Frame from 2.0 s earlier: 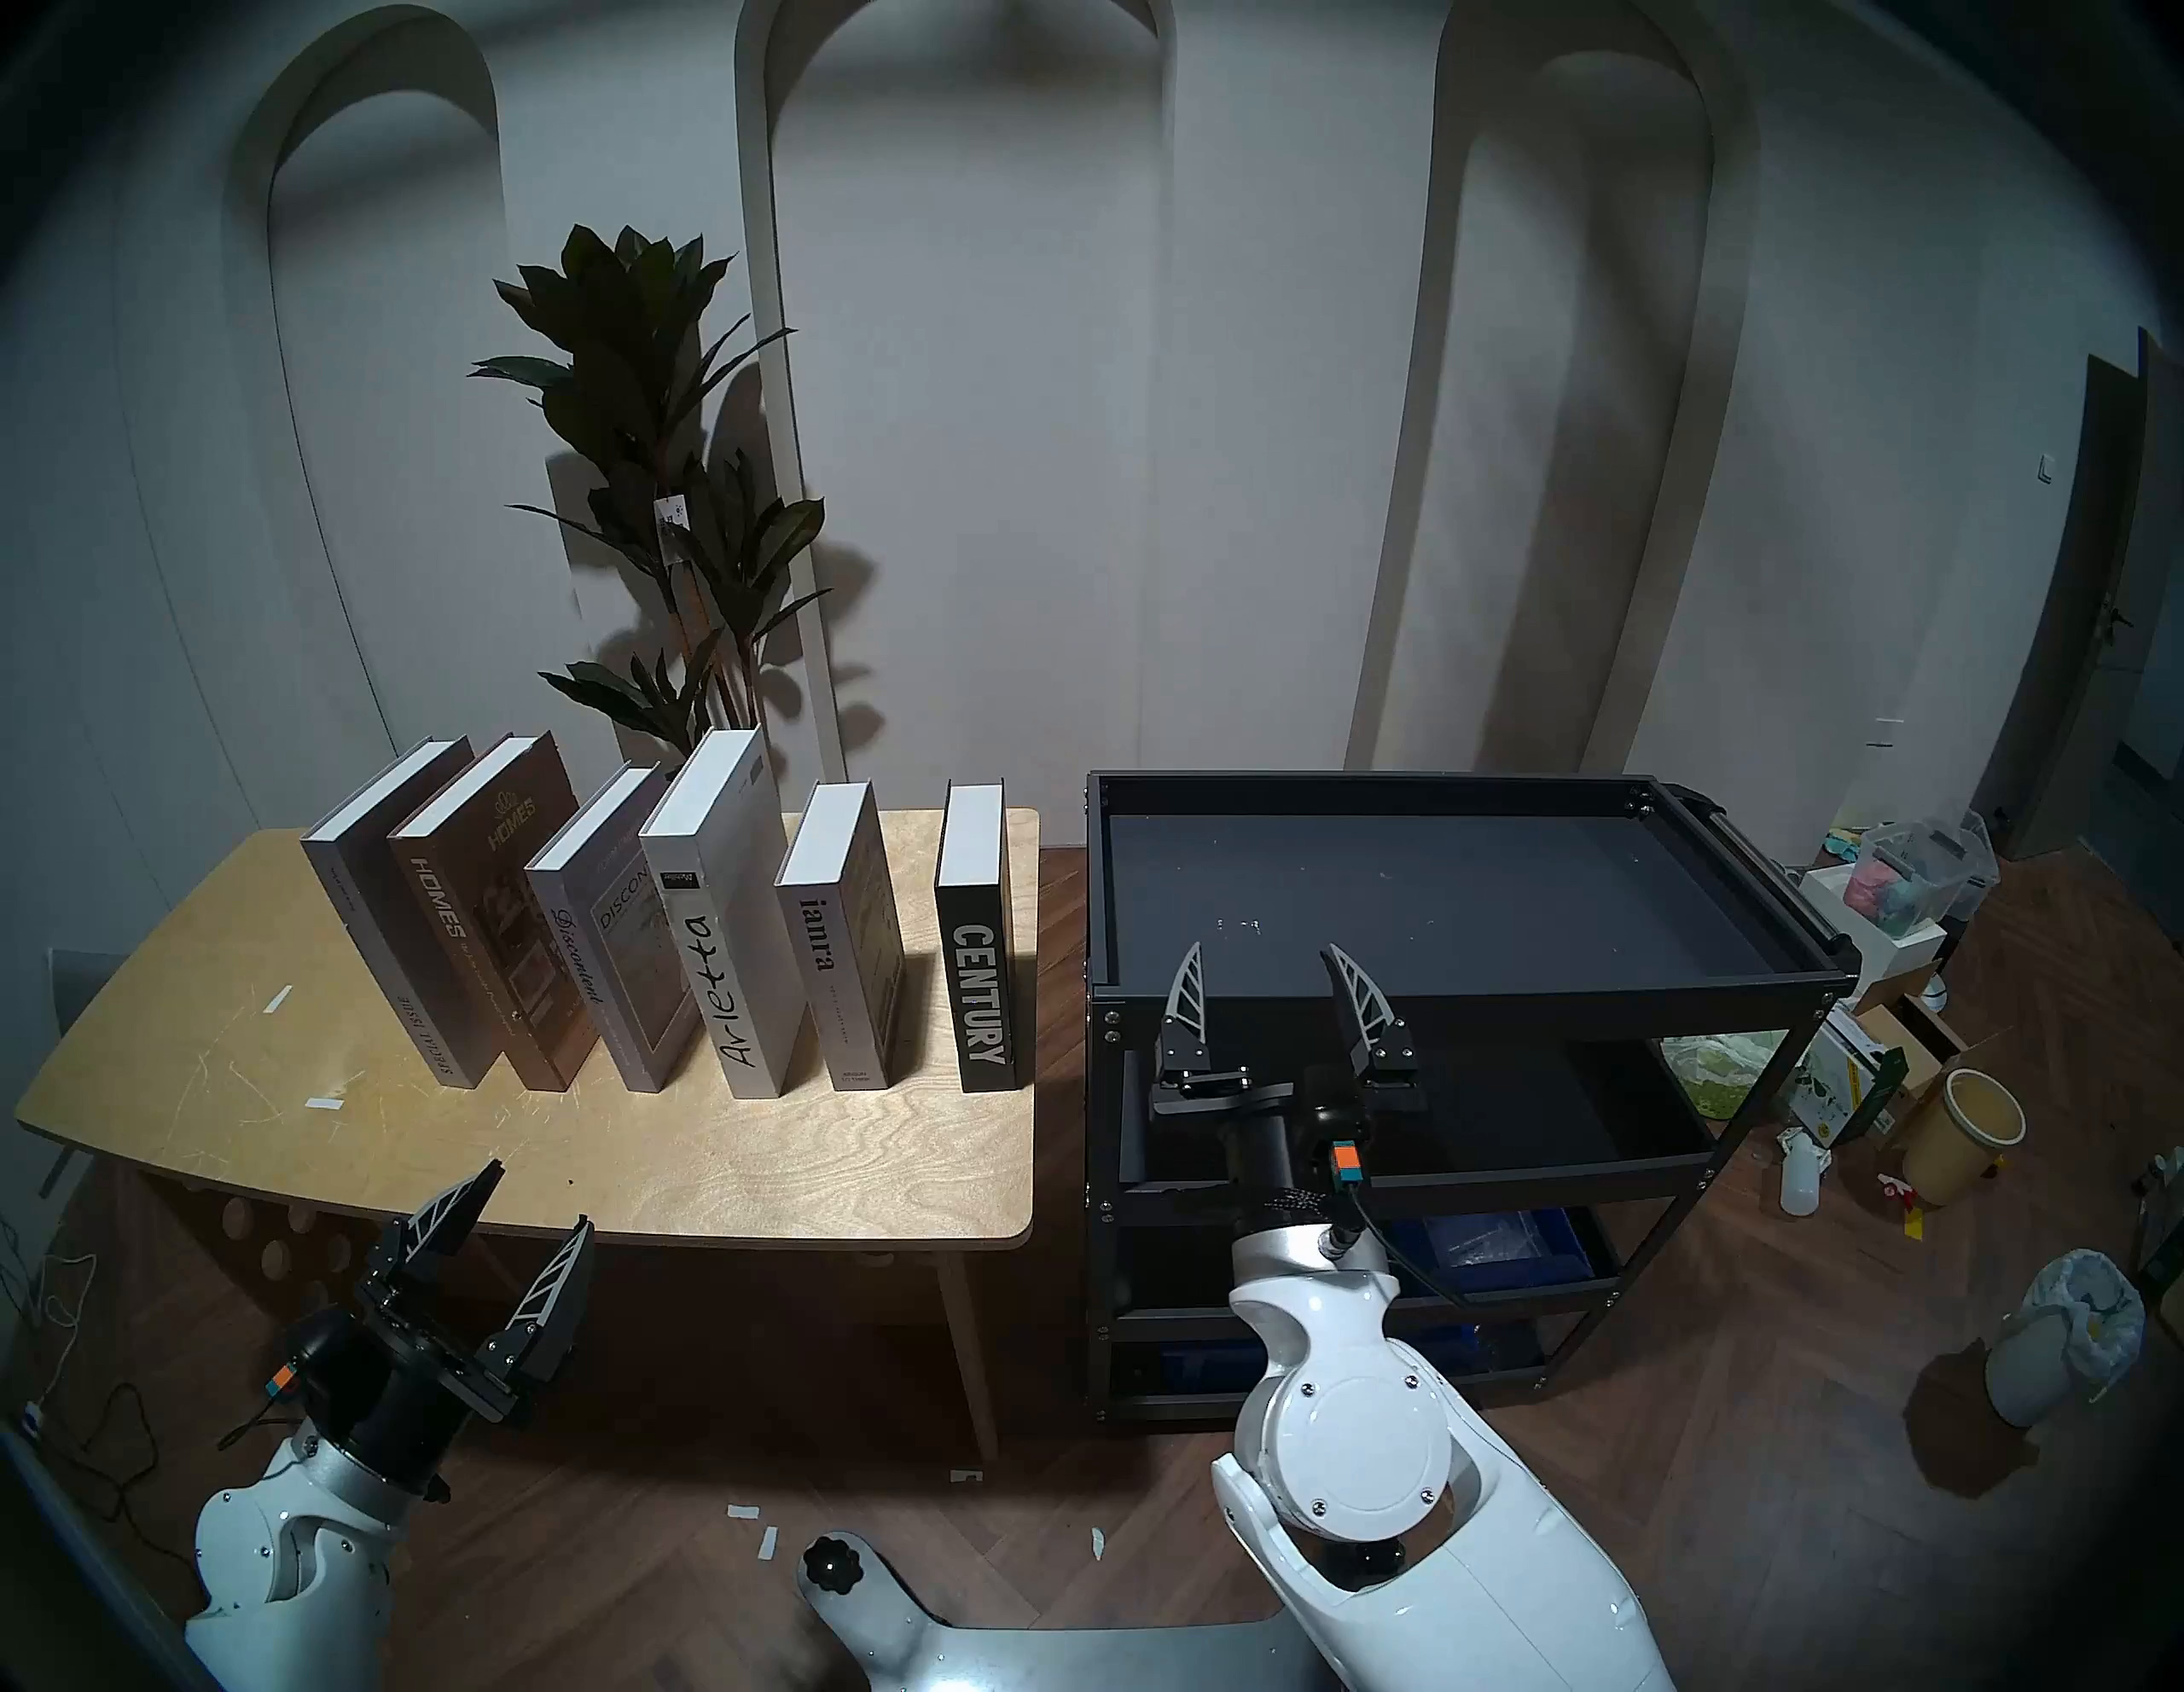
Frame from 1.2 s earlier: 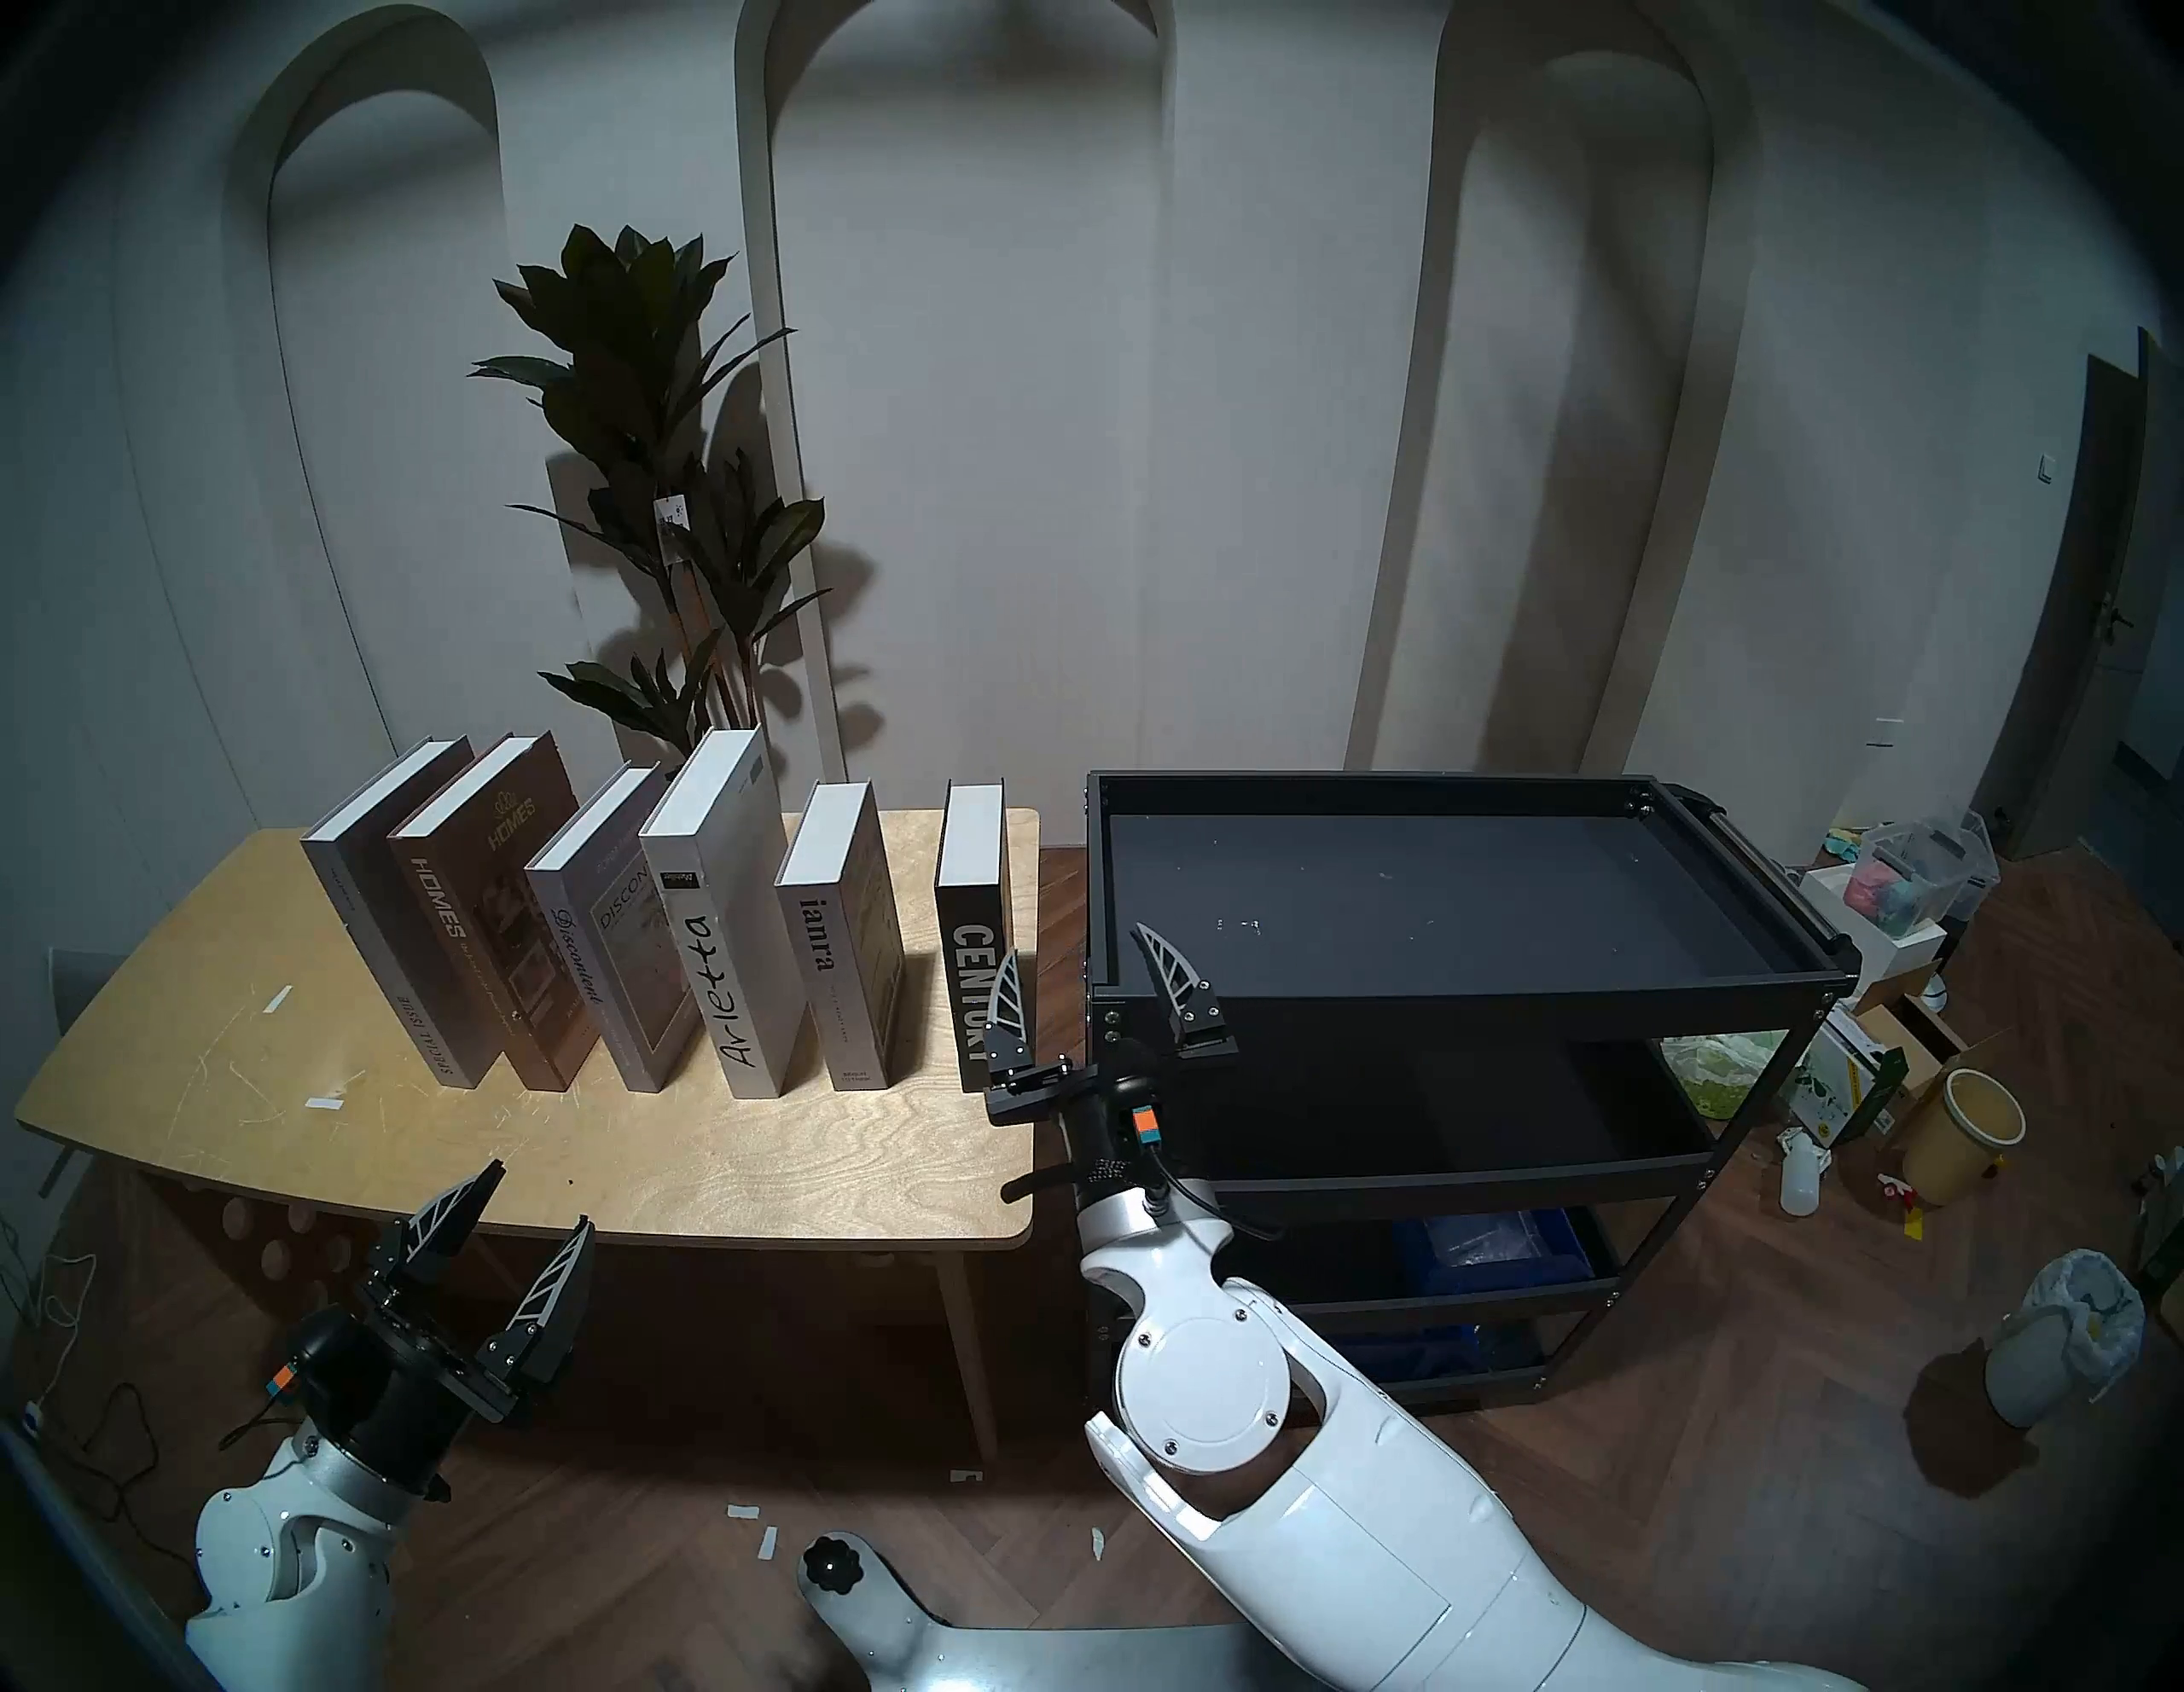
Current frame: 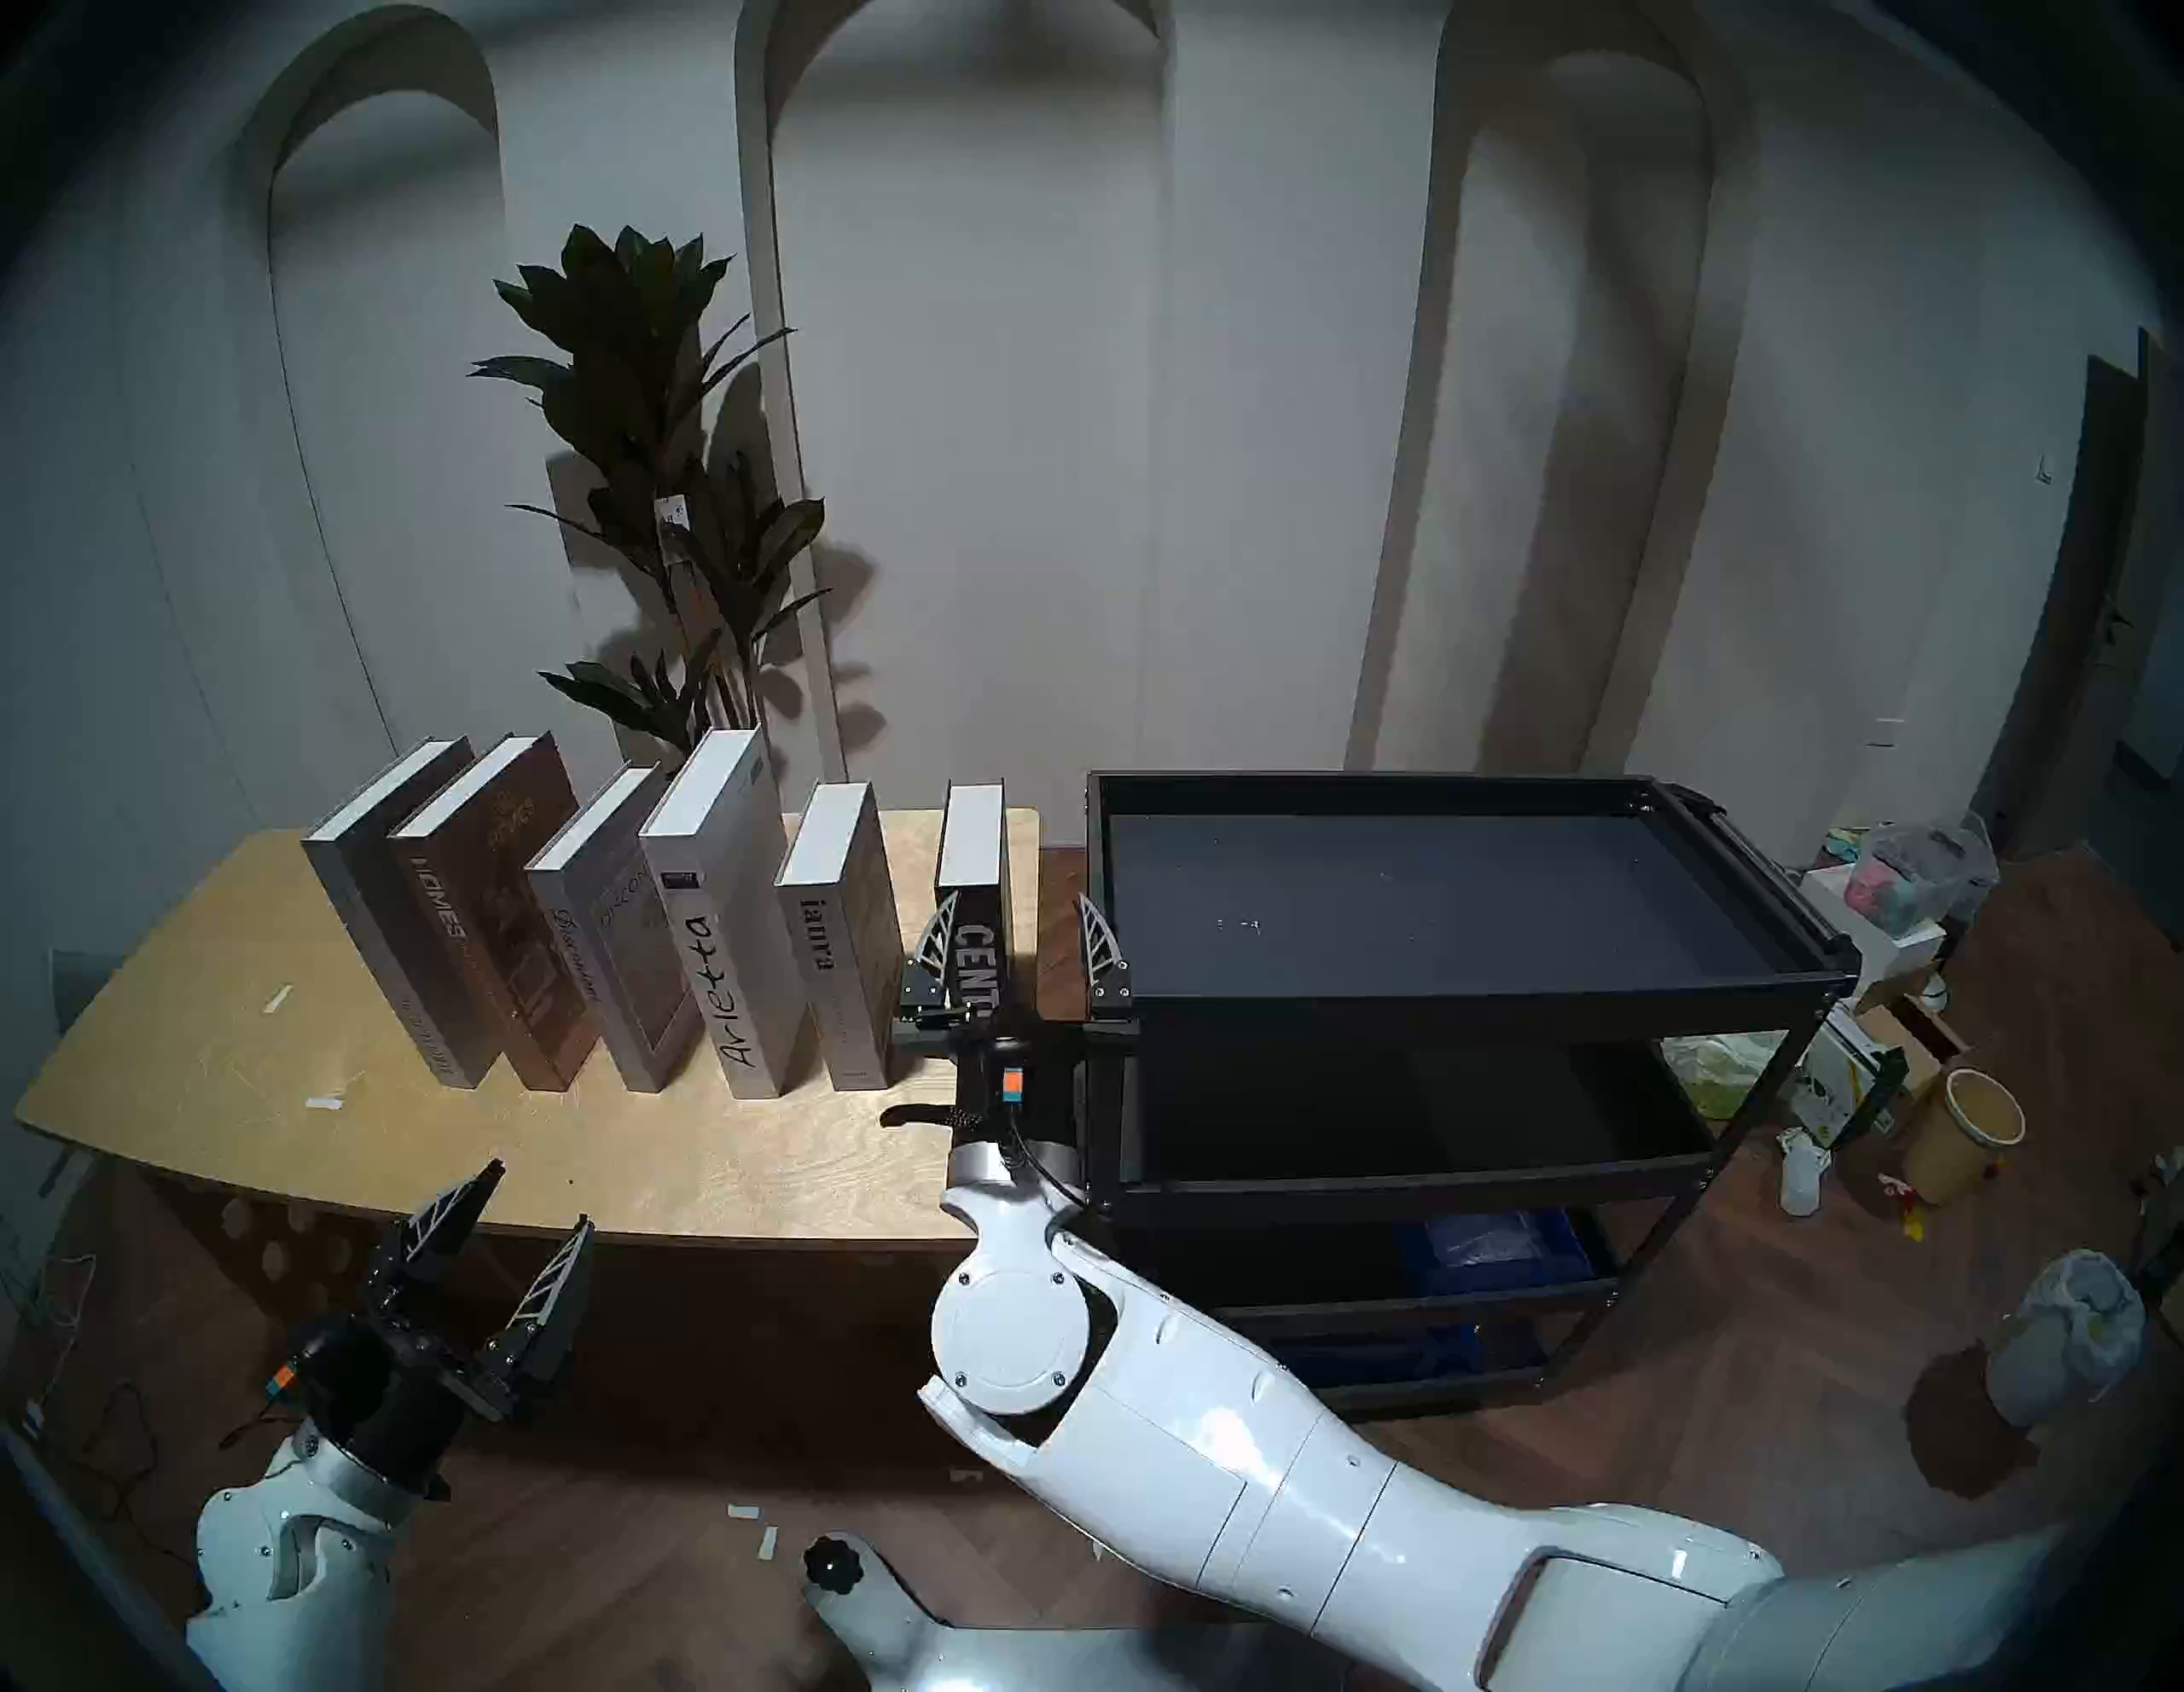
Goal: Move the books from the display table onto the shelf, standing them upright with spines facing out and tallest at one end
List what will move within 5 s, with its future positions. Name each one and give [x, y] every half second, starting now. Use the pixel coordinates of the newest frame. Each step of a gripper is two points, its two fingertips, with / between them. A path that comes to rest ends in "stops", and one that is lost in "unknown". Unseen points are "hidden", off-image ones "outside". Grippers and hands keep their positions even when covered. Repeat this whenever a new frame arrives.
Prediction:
black CENTURY book: [976, 931] [976, 931] [976, 931] [977, 930] [996, 912] [1063, 851] [1130, 789] [1220, 731] [1385, 699] [1497, 722] [1580, 756]
robot's right gripper: [1070, 901]/[953, 897] [1041, 866]/[924, 865] [1032, 854]/[921, 857] [1020, 865]/[915, 870] [997, 851]/[948, 851] [1038, 770]/[986, 766] [1086, 689]/[1032, 686] [1252, 665]/[1199, 663] [1419, 619]/[1368, 620] [1543, 620]/[1496, 625] [1623, 681]/[1582, 686]

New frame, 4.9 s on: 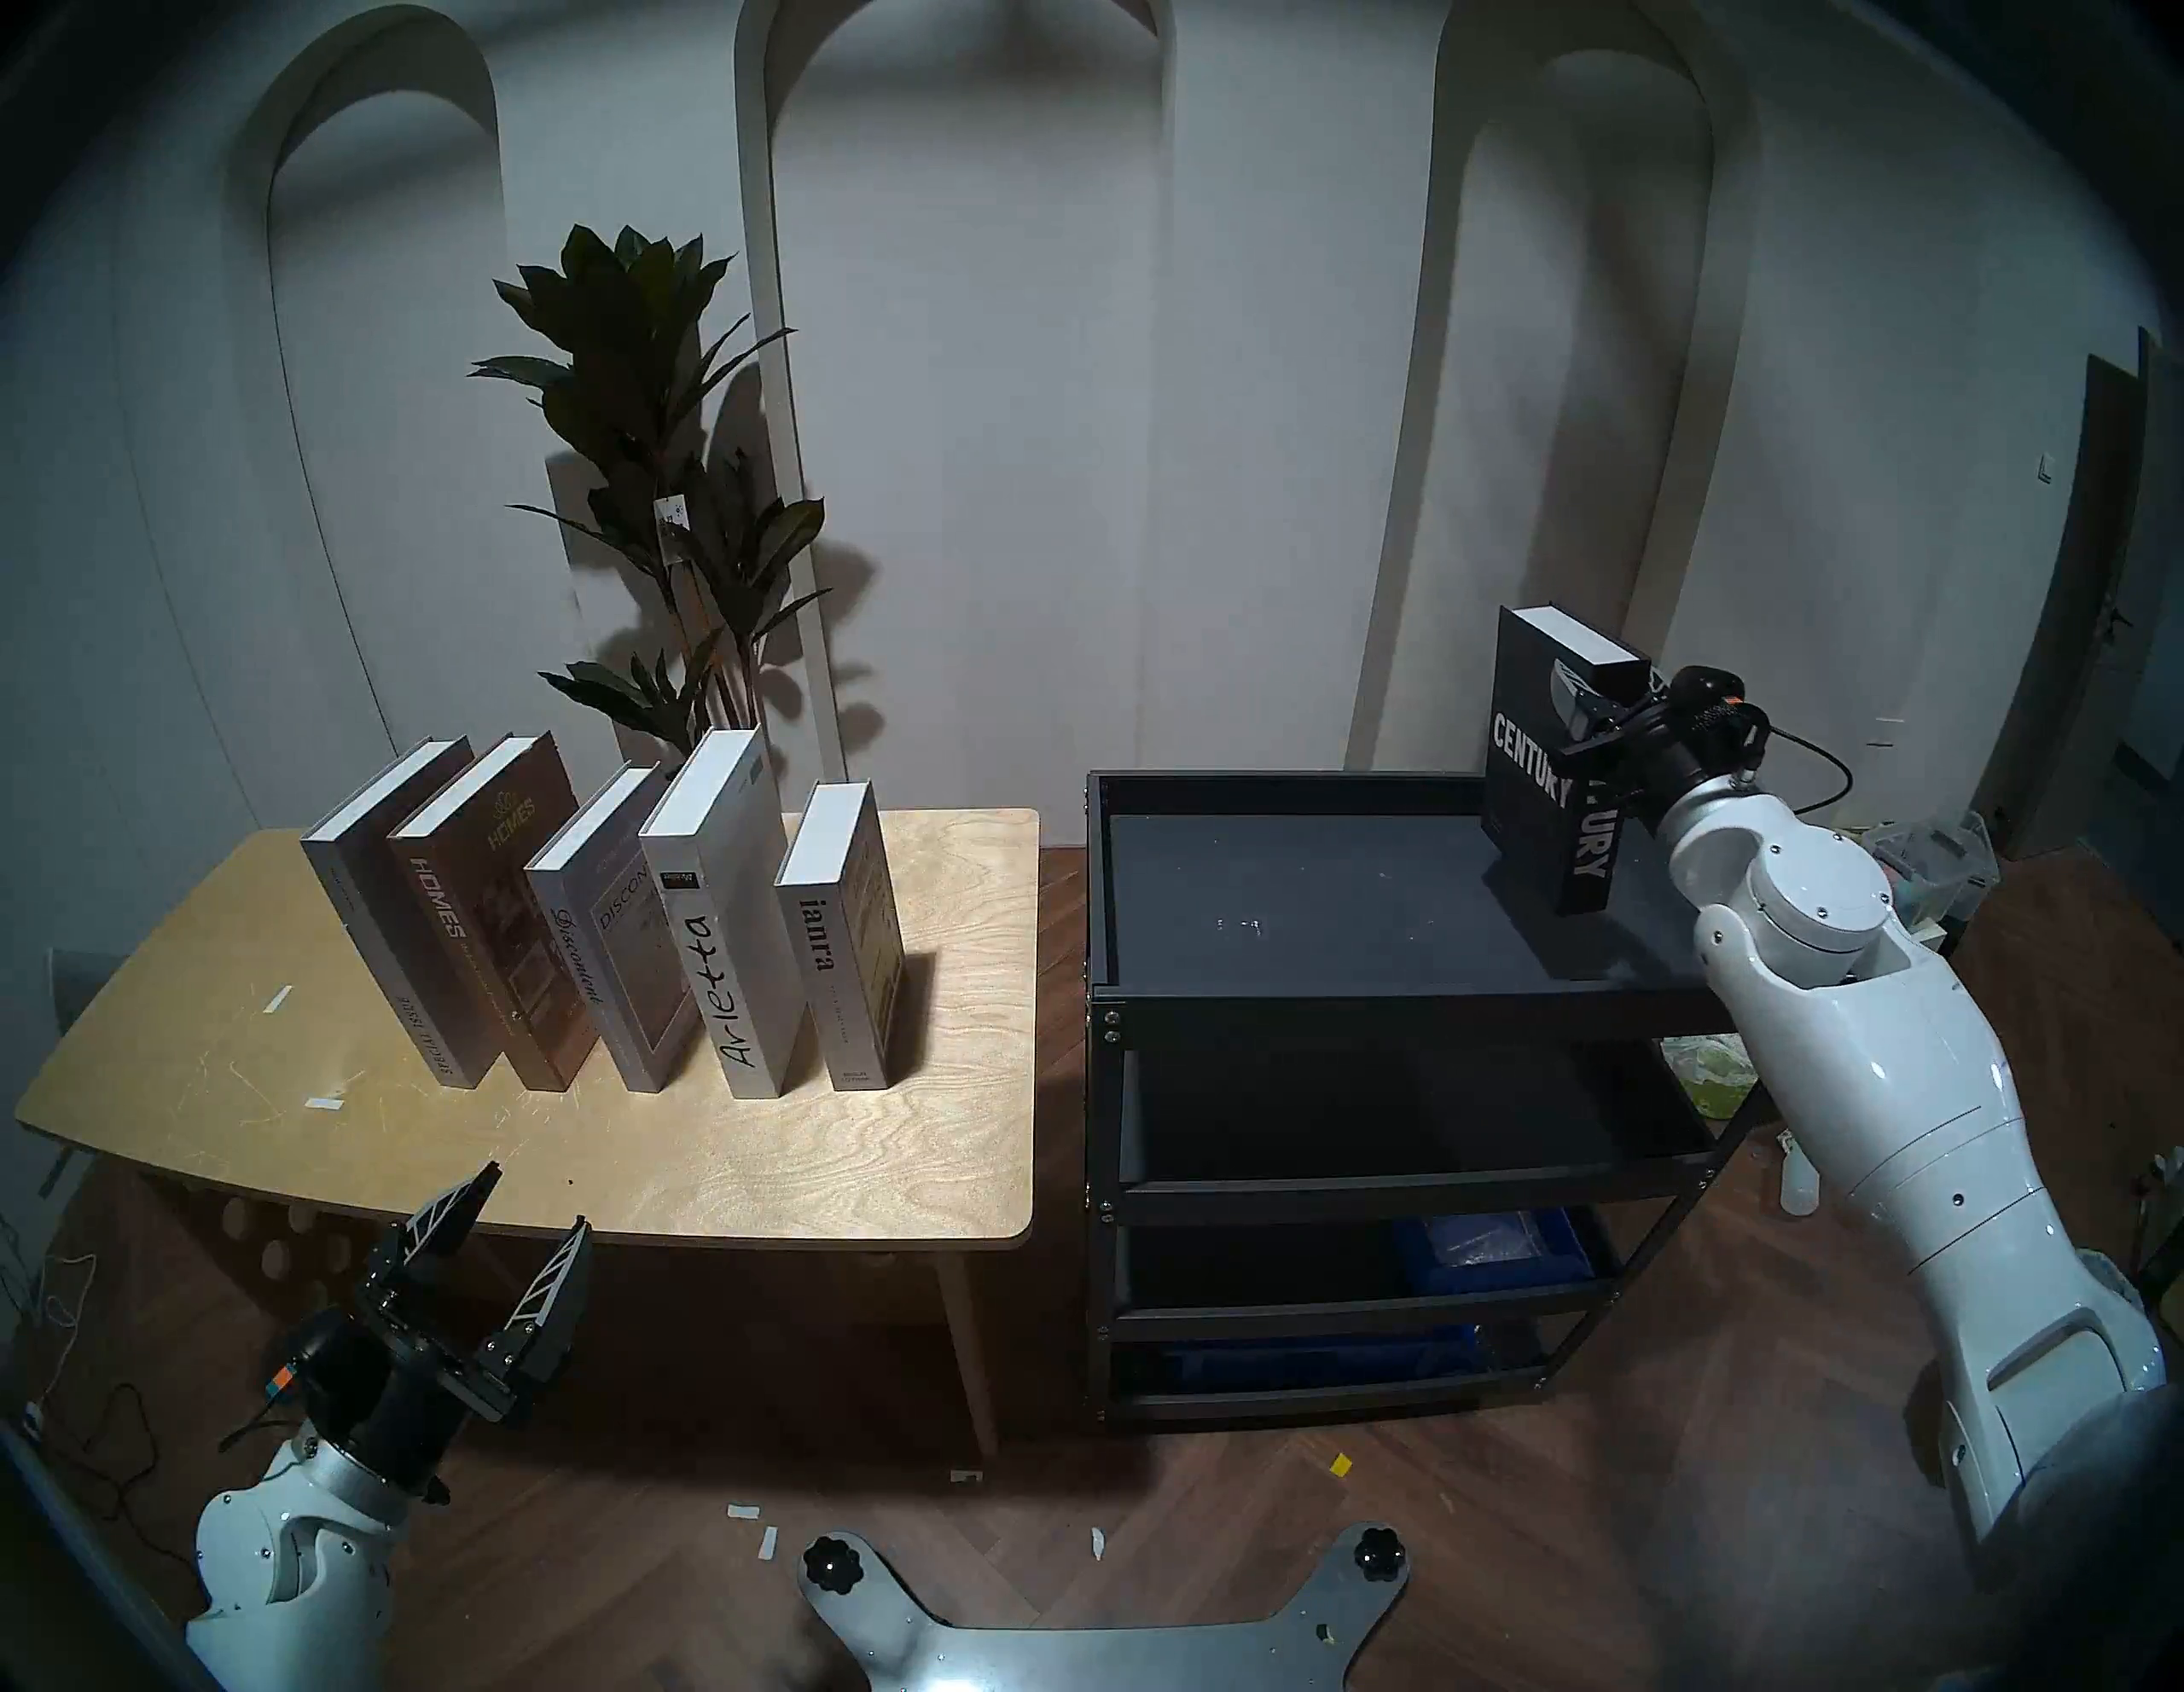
black CENTURY book: [1563, 757] [1648, 752] [1701, 773] [1722, 798] [1736, 815] [1751, 831] [1768, 841] stops
robot's right gripper: [1610, 670]/[1567, 675] [1698, 676]/[1658, 682] [1758, 693]/[1718, 696] [1778, 699]/[1739, 704] [1794, 704]/[1757, 708] [1807, 772]/[1771, 776] [1839, 785]/[1804, 789] [1864, 811]/[1829, 814] [1910, 795]/[1832, 799] [1913, 693]/[1834, 700] [1795, 665]/[1713, 671]

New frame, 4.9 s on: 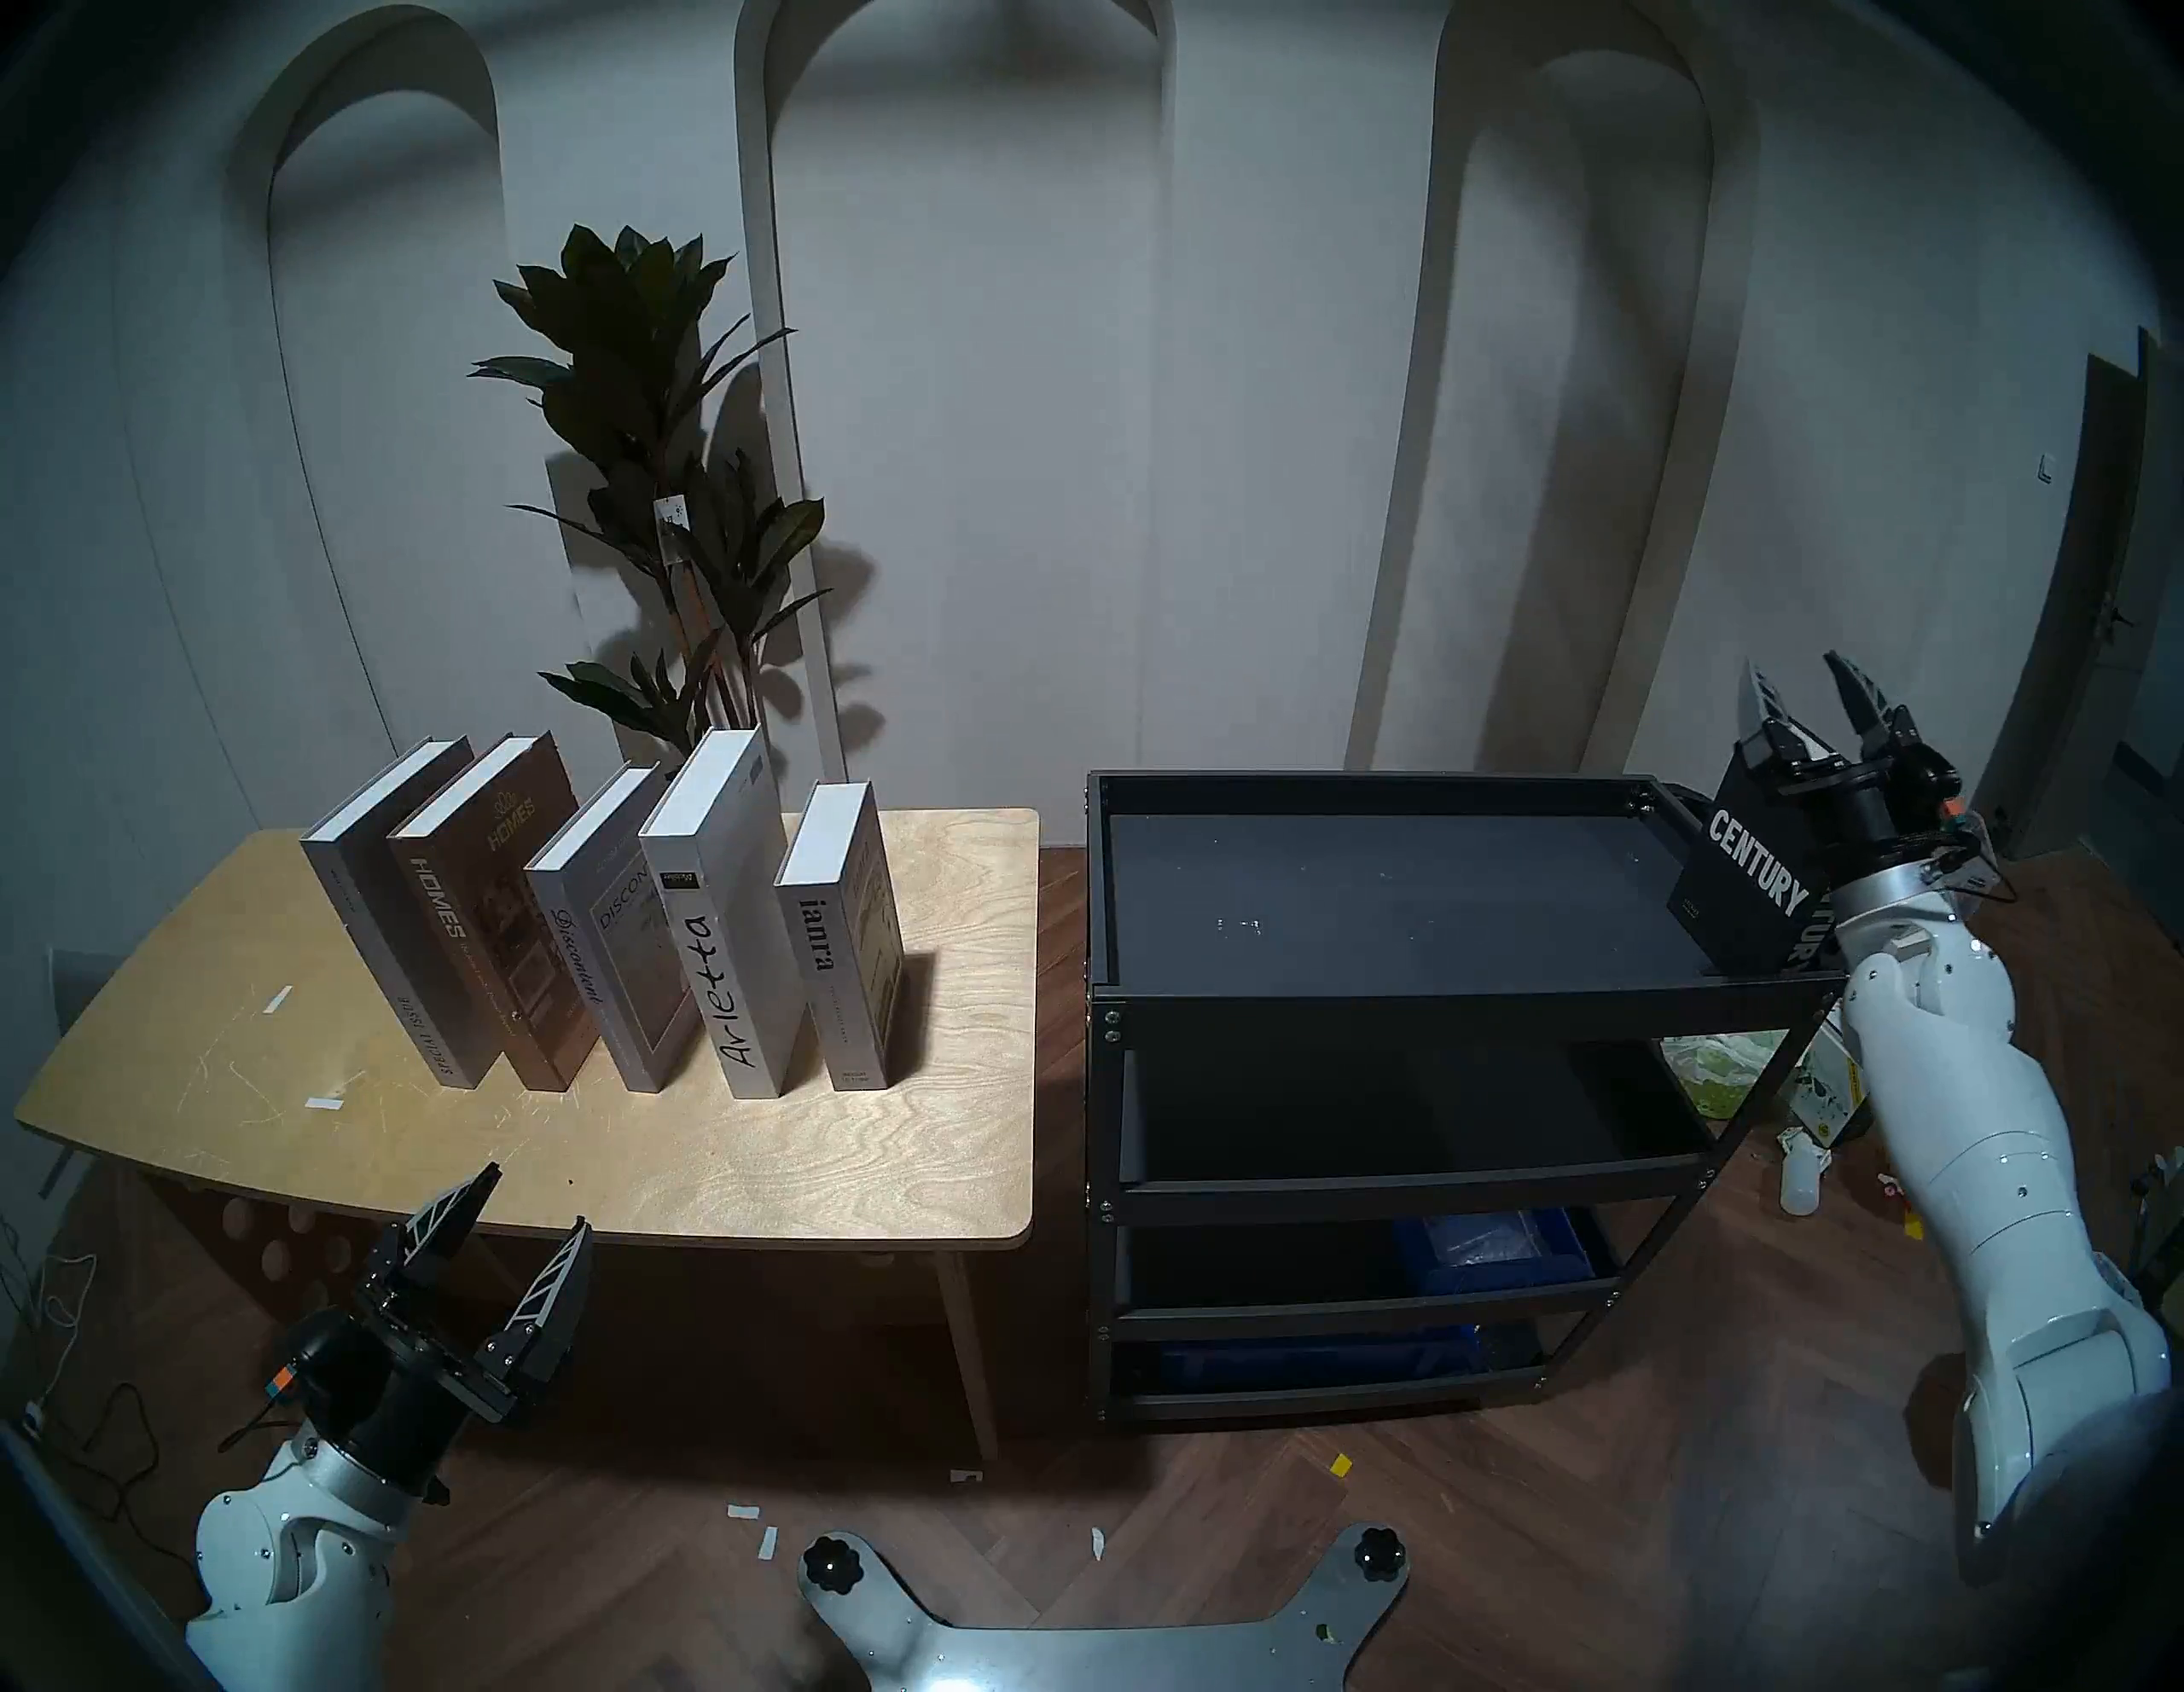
robot's right gripper: [1827, 661]/[1745, 666] [1652, 672]/[1571, 676] [1464, 635]/[1381, 644] [1322, 680]/[1233, 684] [1276, 699]/[1177, 698] [1282, 749]/[1172, 739] [1152, 818]/[1035, 822] [1058, 864]/[940, 873] [990, 881]/[870, 889] [943, 890]/[823, 896] [892, 890]/[776, 900]

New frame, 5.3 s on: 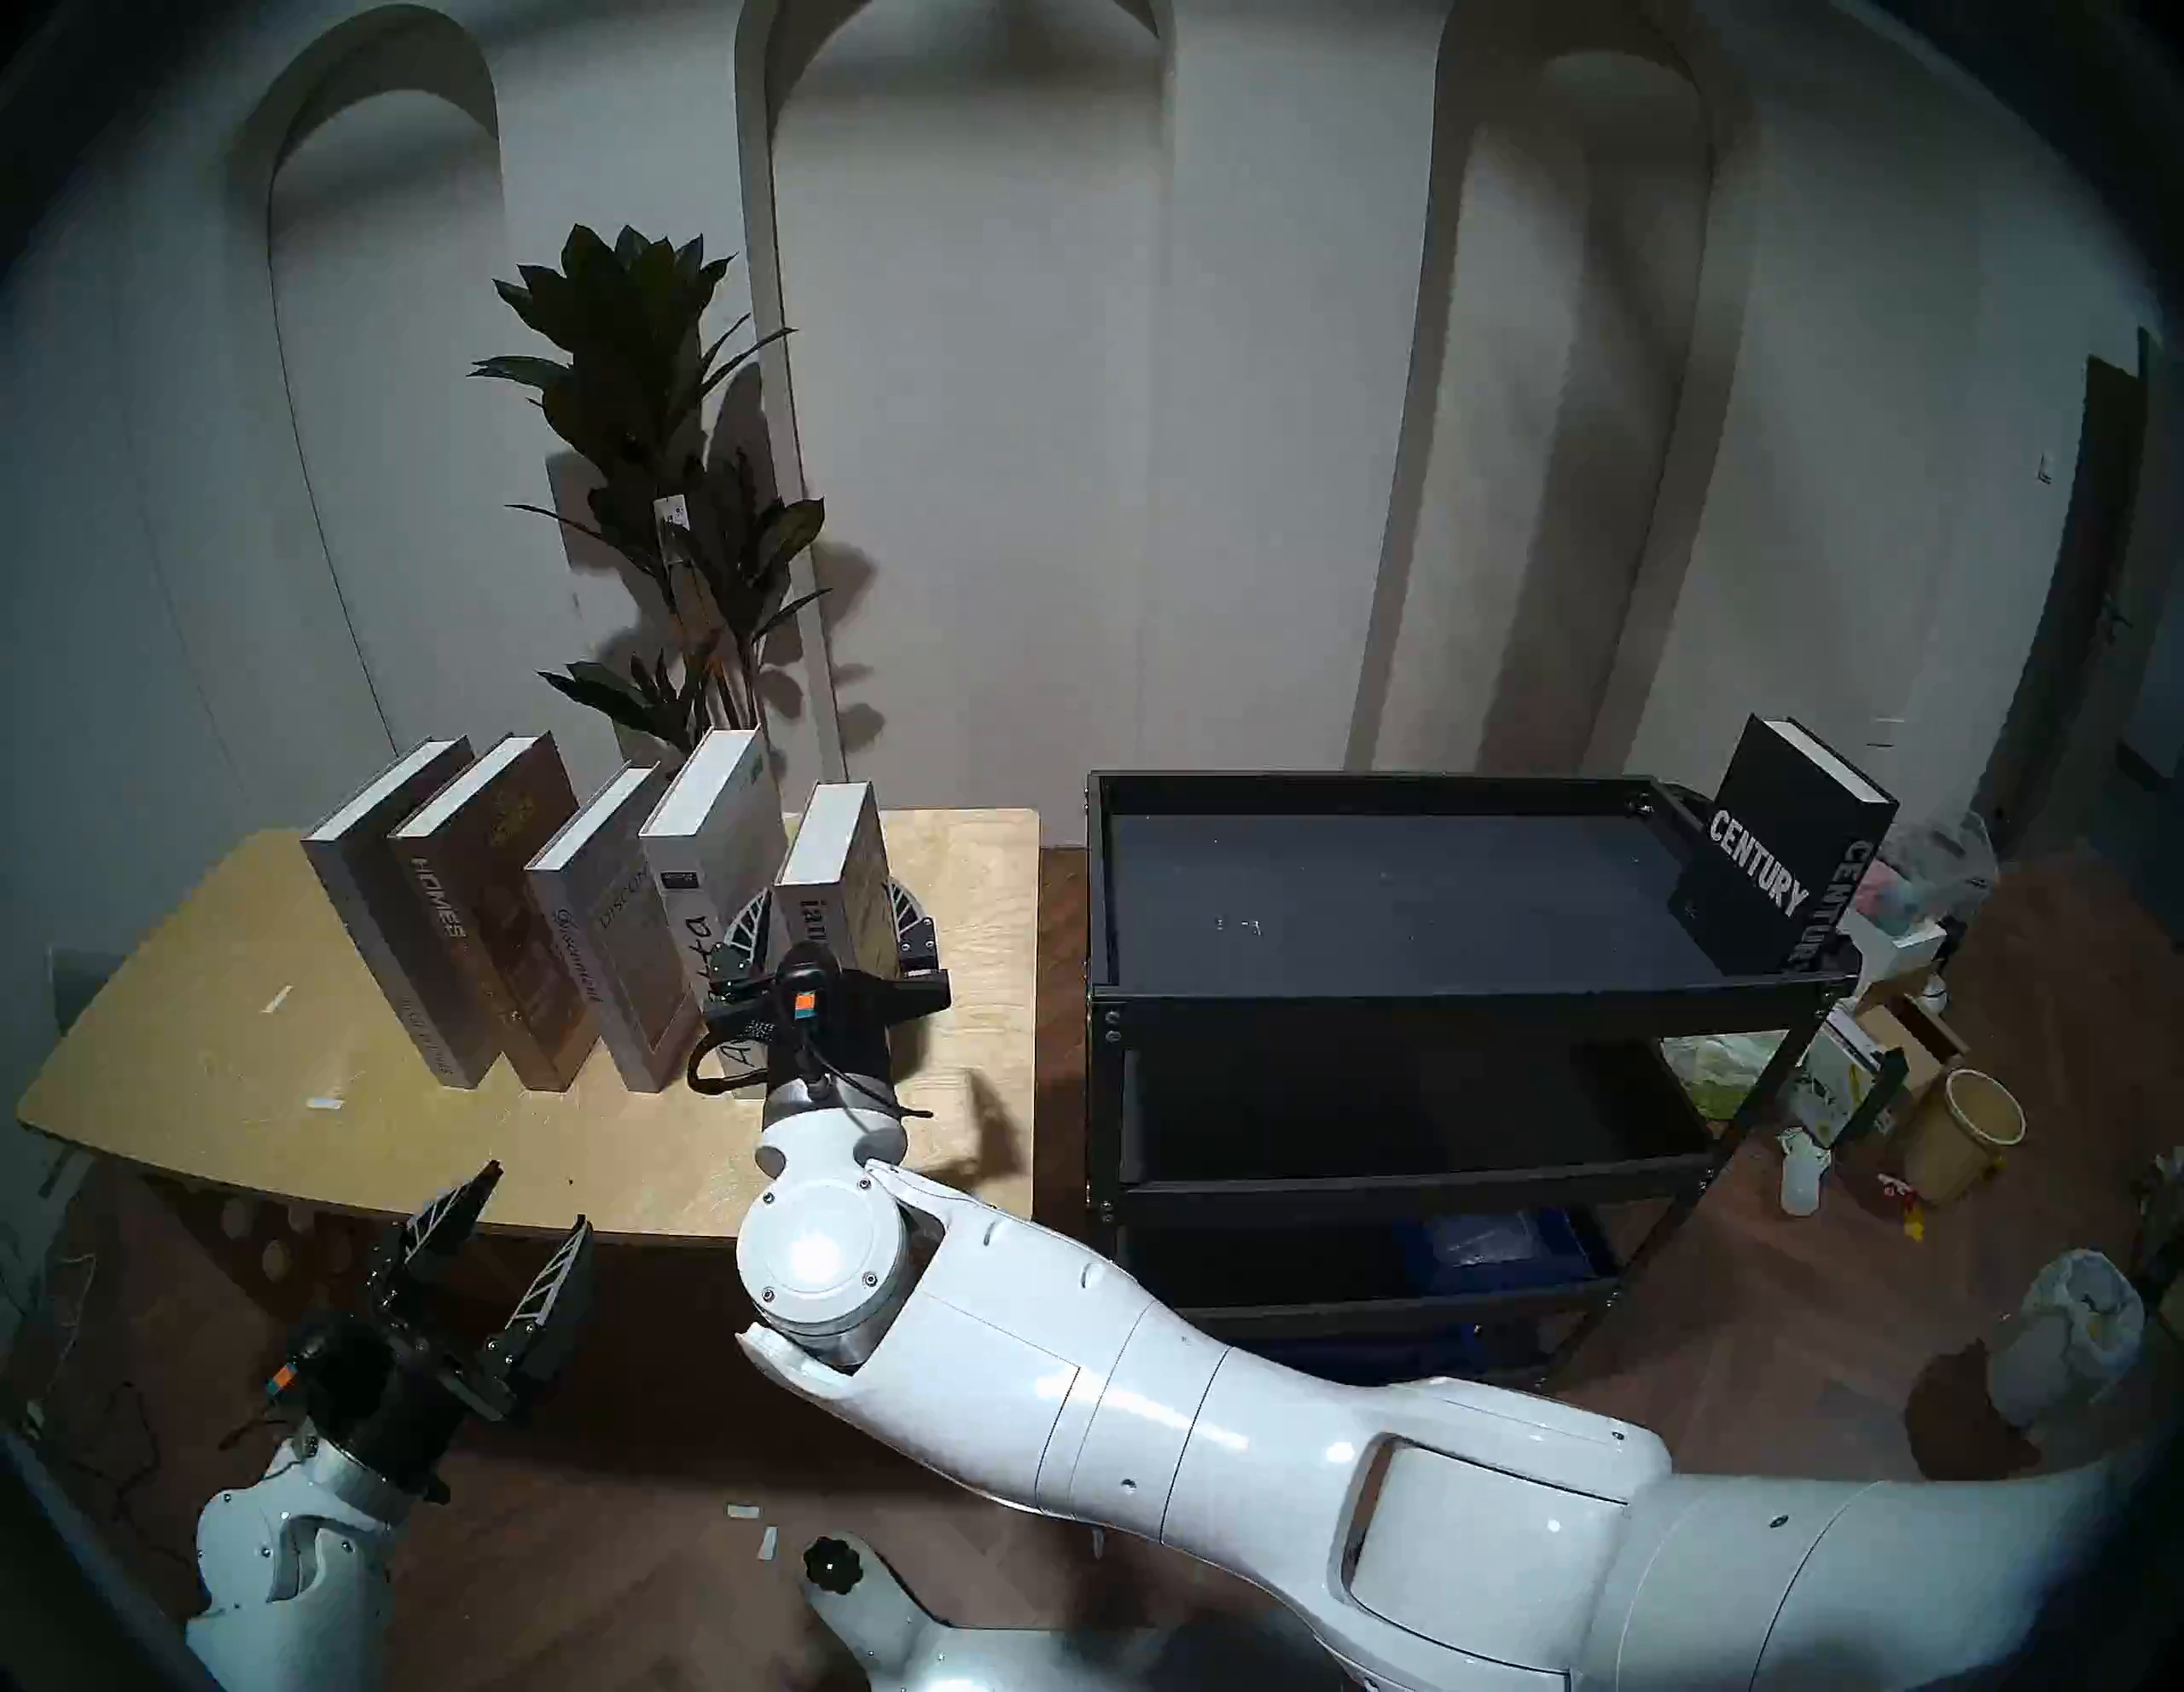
grey imra book: [843, 931] [843, 931] [843, 931] [845, 914] [865, 836] [943, 737] [1085, 705] [1227, 674] [1358, 650] [1437, 666] [1483, 701]
robot's right gripper: [876, 883]/[761, 894] [863, 874]/[751, 886] [869, 863]/[764, 875] [862, 841]/[780, 852] [863, 758]/[812, 757] [960, 663]/[906, 657] [1099, 608]/[1045, 599] [1250, 623]/[1197, 612] [1390, 577]/[1337, 570] [1467, 598]/[1415, 599] [1502, 625]/[1453, 631]

